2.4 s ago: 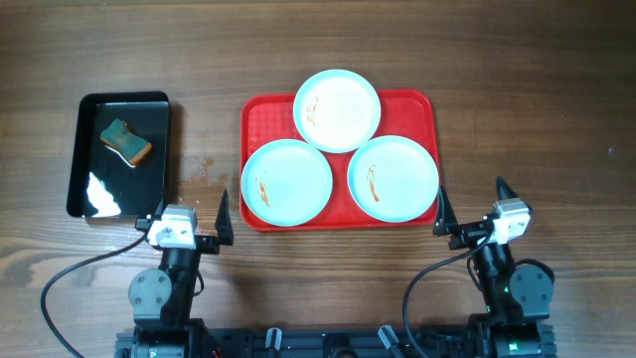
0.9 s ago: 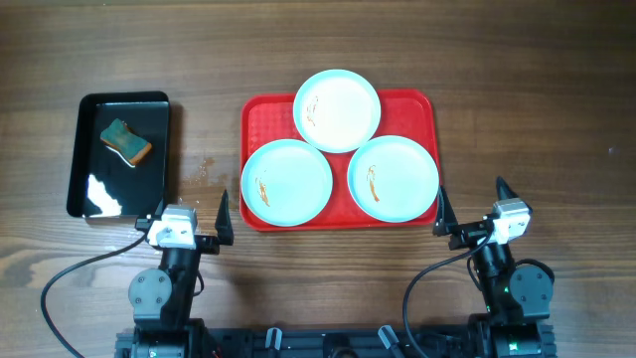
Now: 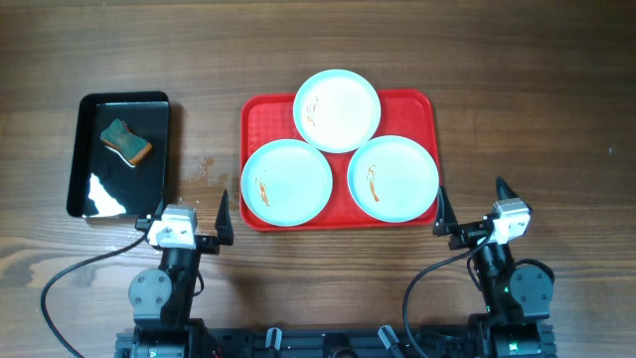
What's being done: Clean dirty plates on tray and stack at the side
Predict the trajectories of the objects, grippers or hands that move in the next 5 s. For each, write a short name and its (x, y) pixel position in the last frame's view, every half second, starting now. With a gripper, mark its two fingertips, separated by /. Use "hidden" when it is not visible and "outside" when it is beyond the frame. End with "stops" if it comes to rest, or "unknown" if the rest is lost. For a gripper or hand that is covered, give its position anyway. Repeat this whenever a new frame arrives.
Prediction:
robot's left gripper: (165, 189)/(220, 193) (165, 189)/(220, 193) (165, 189)/(220, 193) (165, 189)/(220, 193) (165, 189)/(220, 193) (180, 186)/(233, 196) (259, 215)/(283, 267) (167, 167)/(214, 156) (118, 124)/(167, 98) (90, 127)/(131, 96) (108, 149)/(140, 127)

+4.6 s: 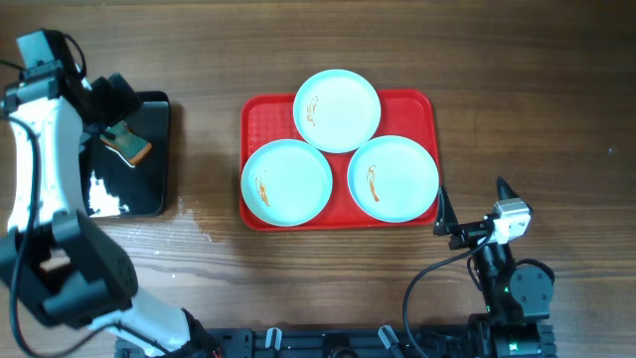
robot's left gripper: (89, 134)/(131, 104) (111, 150)/(141, 129) (117, 149)/(139, 133) (117, 148)/(139, 131) (123, 148)/(133, 140) (126, 144)/(129, 141) (104, 147)/(139, 118) (119, 136)/(126, 131) (101, 155)/(136, 128) (129, 148)/(139, 139) (123, 150)/(135, 140)

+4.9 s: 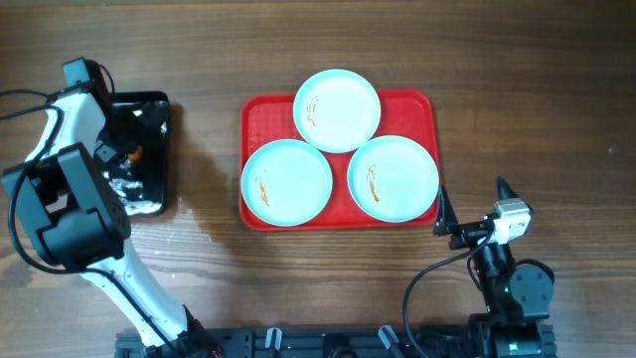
green and orange sponge: (125, 144) (126, 145) (126, 145) (123, 142) (111, 126) (108, 119) (90, 105) (37, 45) (31, 38) (67, 75) (78, 84)
robot's left gripper: (130, 146)/(131, 145) (104, 147)/(139, 118) (112, 148)/(140, 125) (126, 140)/(126, 140) (101, 110)/(101, 110) (84, 90)/(84, 90) (105, 118)/(105, 118) (56, 62)/(56, 61) (66, 74)/(66, 74) (60, 61)/(60, 61) (62, 58)/(63, 58)

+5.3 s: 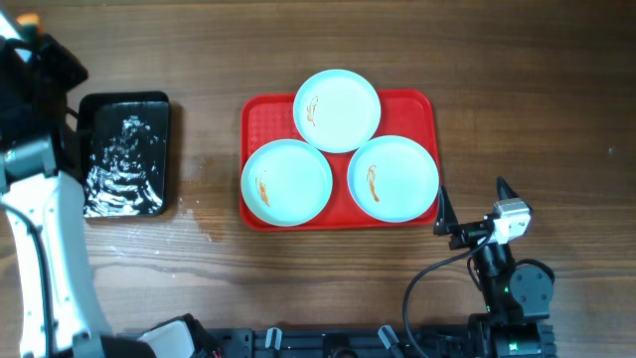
green and orange sponge: (37, 41) (43, 46) (65, 66) (69, 74) (123, 87) (257, 142) (302, 172) (304, 179) stops
robot's left gripper: (39, 43)/(40, 42) (90, 100)/(90, 100) (65, 67)/(65, 67) (60, 64)/(60, 64) (134, 109)/(134, 109) (279, 134)/(279, 134) (299, 171)/(306, 170) (282, 172)/(318, 161) (277, 169)/(316, 159) (279, 169)/(309, 160) (269, 173)/(303, 163)
robot's right gripper: (442, 188)/(496, 179) (442, 188)/(496, 179) (442, 188)/(496, 179) (442, 188)/(496, 179) (442, 188)/(496, 179) (442, 188)/(496, 179) (442, 188)/(496, 179) (442, 188)/(496, 179) (442, 188)/(496, 179) (418, 205)/(434, 194) (436, 171)/(461, 165)

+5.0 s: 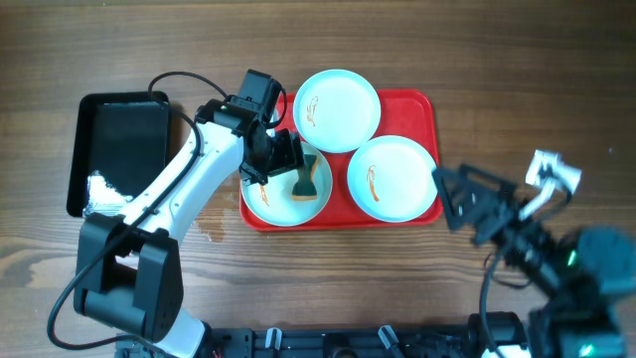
robot's left gripper: (269, 173)/(303, 163) (265, 174)/(306, 162) (263, 171)/(298, 160) (250, 173)/(287, 158) (235, 176)/(272, 160) (234, 177)/(272, 161) (234, 177)/(272, 161) (234, 177)/(272, 161) (235, 176)/(275, 159) (272, 171)/(300, 163) (282, 181)/(317, 171)
robot's right gripper: (436, 171)/(461, 165) (420, 92)/(460, 102) (359, 142)/(377, 142) (332, 165)/(348, 162) (333, 161)/(345, 158) (332, 179)/(340, 177) (324, 174)/(339, 171) (326, 178)/(334, 176) stops

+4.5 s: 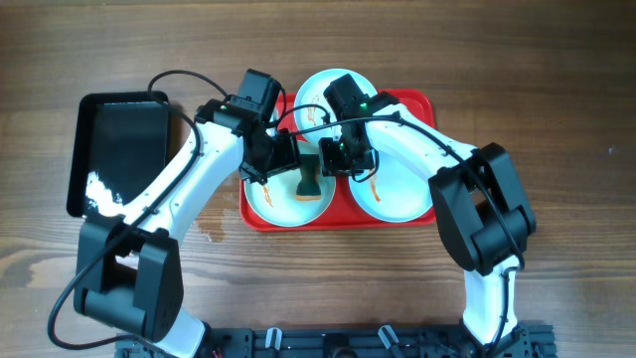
green and orange sponge: (309, 178) (309, 179) (309, 179) (306, 182) (301, 186) (273, 192) (267, 183) (280, 176) (271, 183) (261, 190) (273, 189)
robot's left gripper: (271, 171)/(299, 163) (281, 180)/(316, 170) (290, 184)/(319, 176) (307, 179)/(308, 179) (306, 181)/(306, 181) (265, 188)/(265, 188) (256, 175)/(256, 175) (290, 164)/(291, 164) (280, 167)/(281, 167) (252, 184)/(253, 184) (261, 177)/(261, 177)

